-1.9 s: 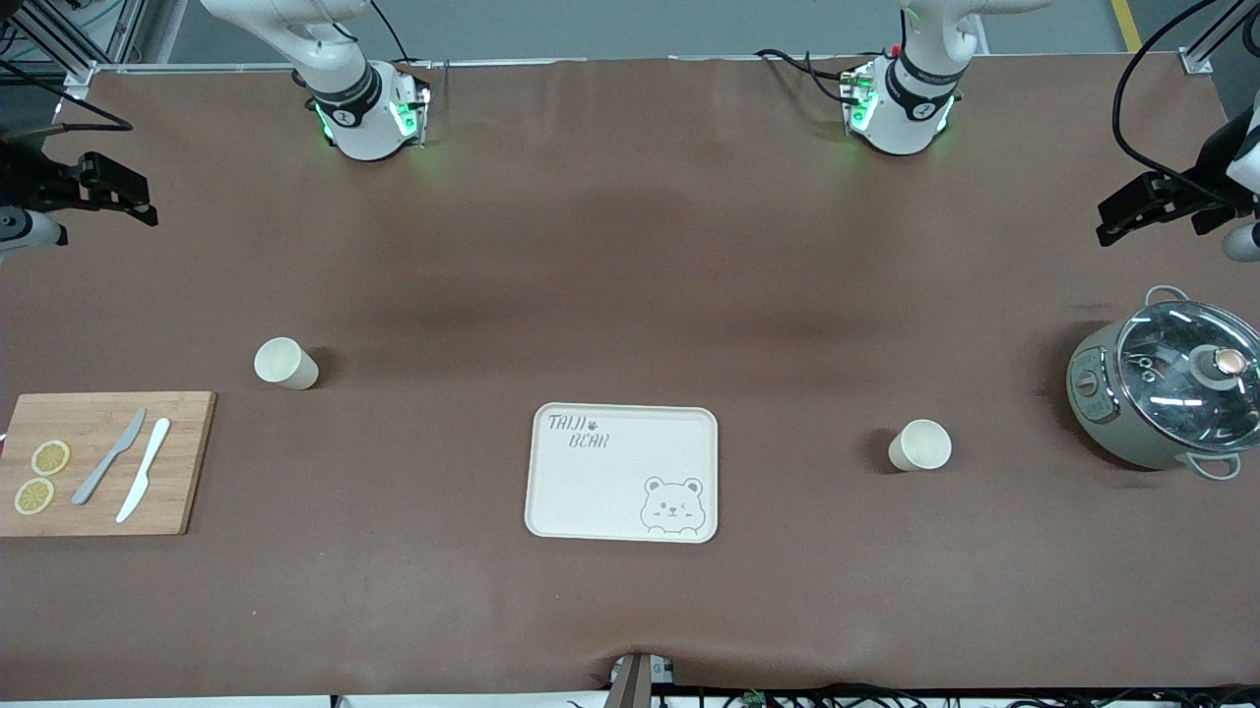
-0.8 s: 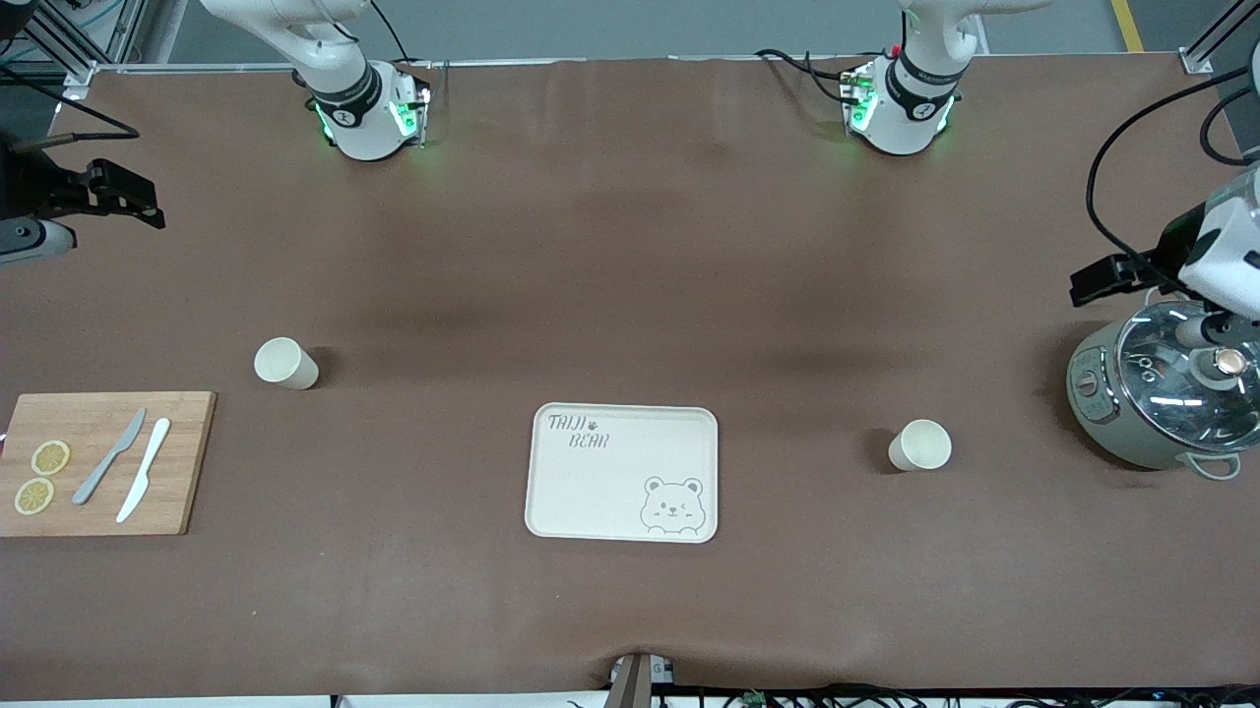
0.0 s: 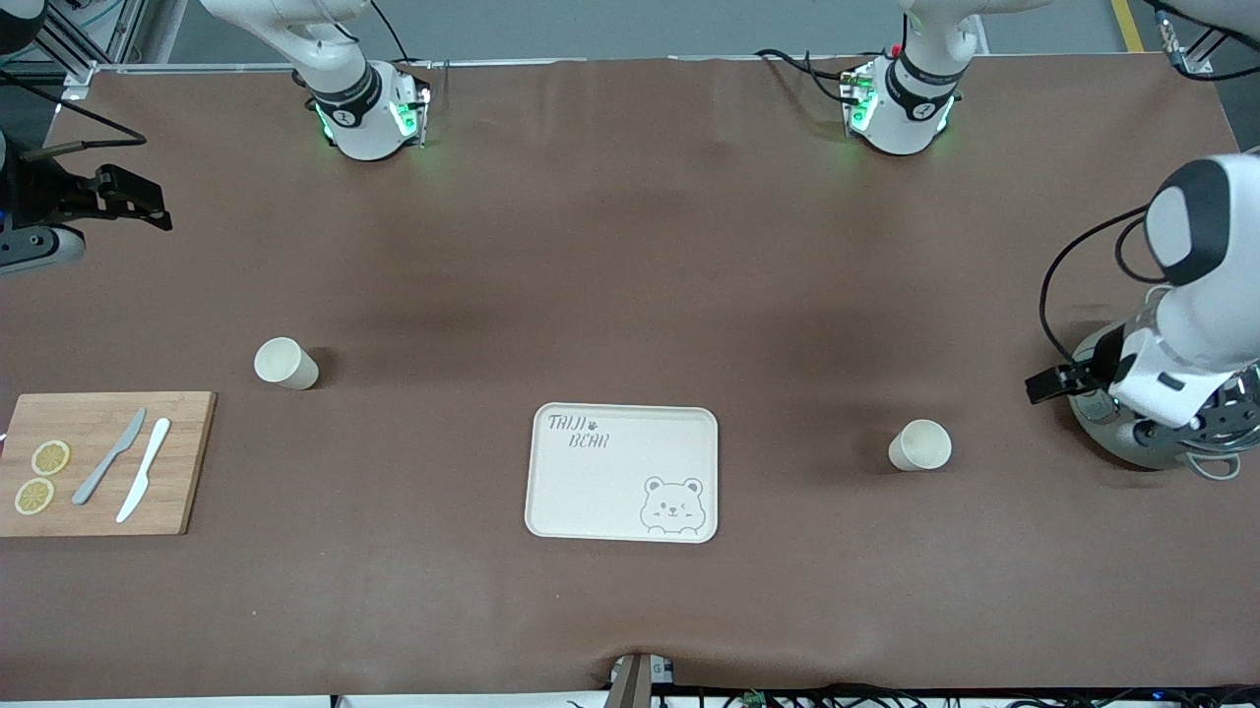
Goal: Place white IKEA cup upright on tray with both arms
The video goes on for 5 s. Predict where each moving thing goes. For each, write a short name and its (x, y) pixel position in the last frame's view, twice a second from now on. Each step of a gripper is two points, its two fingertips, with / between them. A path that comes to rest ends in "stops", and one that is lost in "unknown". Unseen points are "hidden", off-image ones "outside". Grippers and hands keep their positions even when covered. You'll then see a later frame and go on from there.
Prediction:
white cup: (919, 444) (919, 444) (919, 444) (919, 444) (919, 444) (910, 451) (873, 462) (815, 468) (730, 466) (703, 456) (695, 444)
robot's left gripper: (1033, 399)/(1099, 385) (987, 427)/(1047, 416) (951, 438)/(1004, 430) (938, 440)/(977, 434) (929, 445)/(954, 441) (931, 447)/(933, 447) (892, 463)/(894, 463) (833, 466)/(835, 465) (744, 462)/(745, 461) (715, 454)/(717, 454) (708, 440)/(710, 439)
robot's right gripper: (88, 242)/(167, 223) (89, 245)/(169, 226) (110, 273)/(184, 252) (135, 306)/(202, 287) (149, 315)/(213, 301) (185, 304)/(245, 299) (215, 306)/(268, 305) (216, 327)/(266, 327) (240, 346)/(271, 347) (255, 356)/(265, 356) (259, 356)/(261, 356)

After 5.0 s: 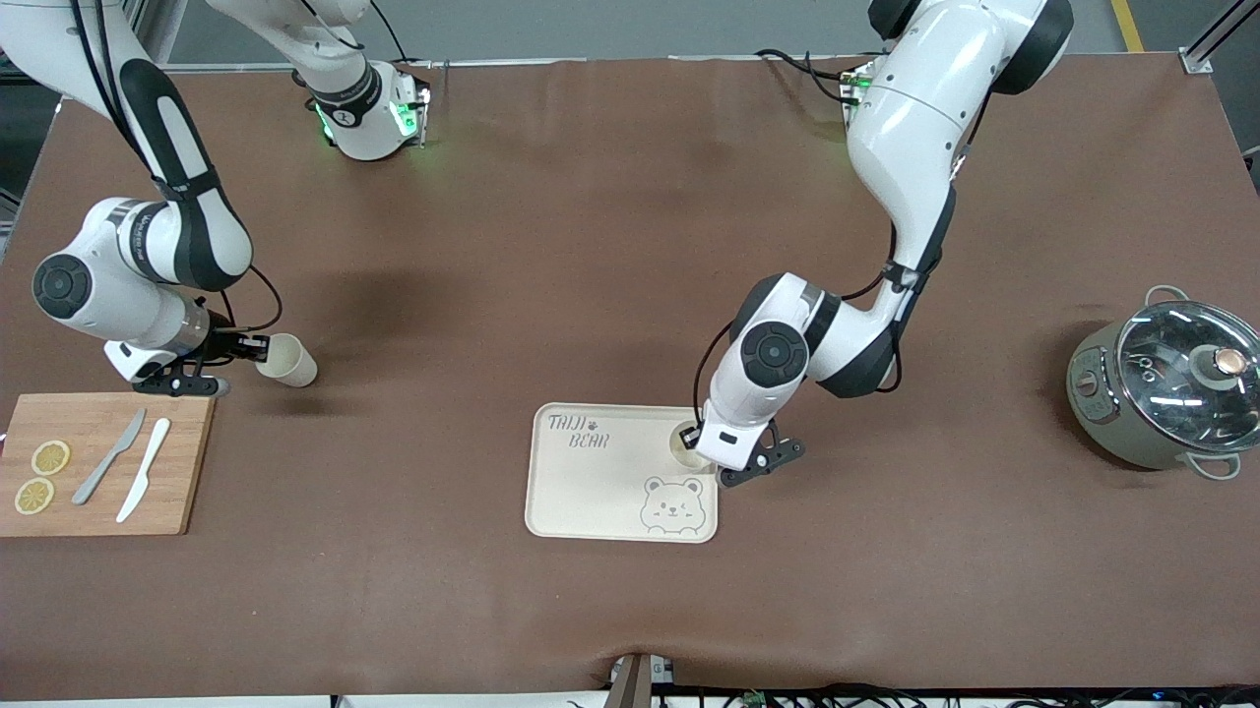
white cup: (286, 360) (280, 346) (317, 338) (385, 352) (475, 379) (532, 415) (559, 427) stops
robot's left gripper: (708, 440)/(710, 439) (705, 444)/(724, 435) (760, 494)/(809, 465) (874, 494)/(931, 467) (1001, 494)/(1062, 471) (1062, 430)/(1130, 407) (1132, 355)/(1216, 337) (1185, 299)/outside (1155, 259)/(1249, 250) (1099, 229)/(1187, 223) (1102, 220)/(1188, 214)
robot's right gripper: (259, 356)/(261, 356) (252, 345)/(254, 345) (289, 336)/(291, 336) (357, 342)/(359, 342) (458, 365)/(460, 365) (521, 403)/(522, 404) (546, 413)/(548, 414) (543, 415)/(548, 420) (521, 396)/(557, 426) (443, 360)/(488, 402) (361, 328)/(421, 358)

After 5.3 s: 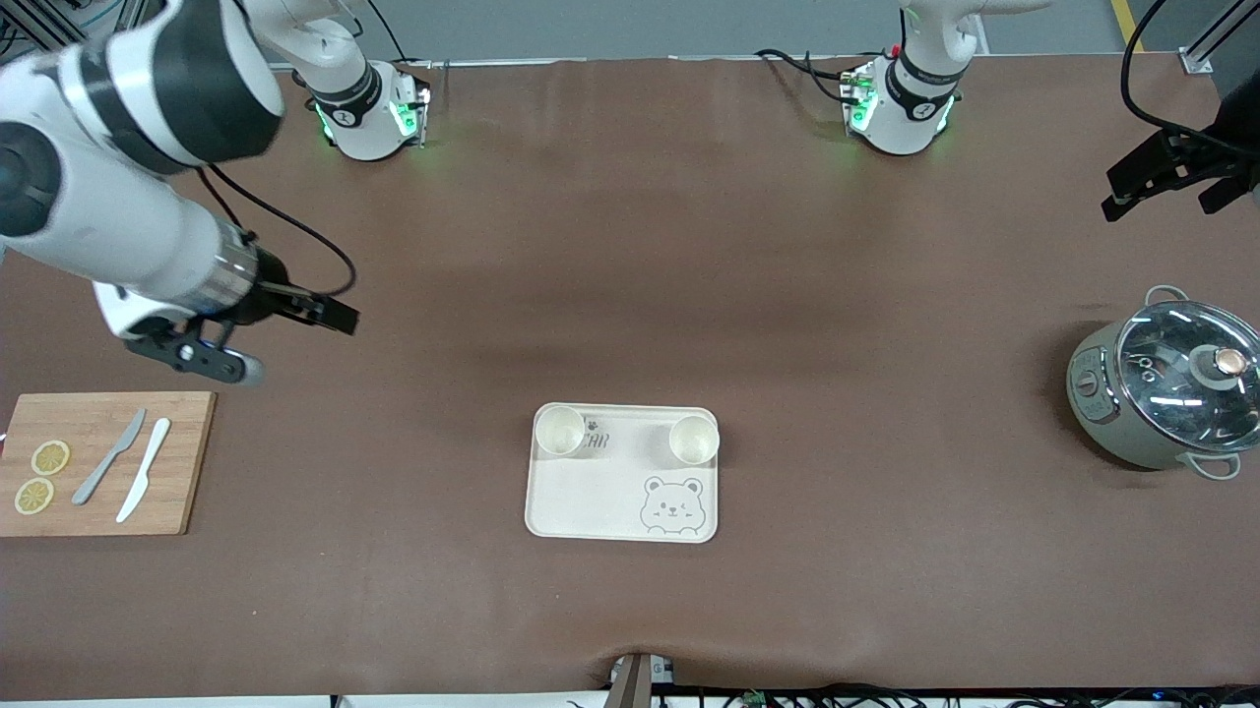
robot's left gripper: (1109, 215)/(1198, 208) (1104, 216)/(1194, 209) (1105, 216)/(1195, 209) (1095, 210)/(1185, 205) (1079, 203)/(1169, 199) (1078, 200)/(1167, 196) (1078, 194)/(1167, 189) (1078, 193)/(1168, 189) (1075, 192)/(1165, 189) (1061, 191)/(1151, 189) (1057, 192)/(1147, 190)
robot's right gripper: (286, 306)/(352, 325) (185, 269)/(261, 275) (126, 255)/(204, 249) (98, 219)/(181, 213) (91, 210)/(175, 203) (98, 221)/(182, 214) (99, 222)/(182, 214) stops

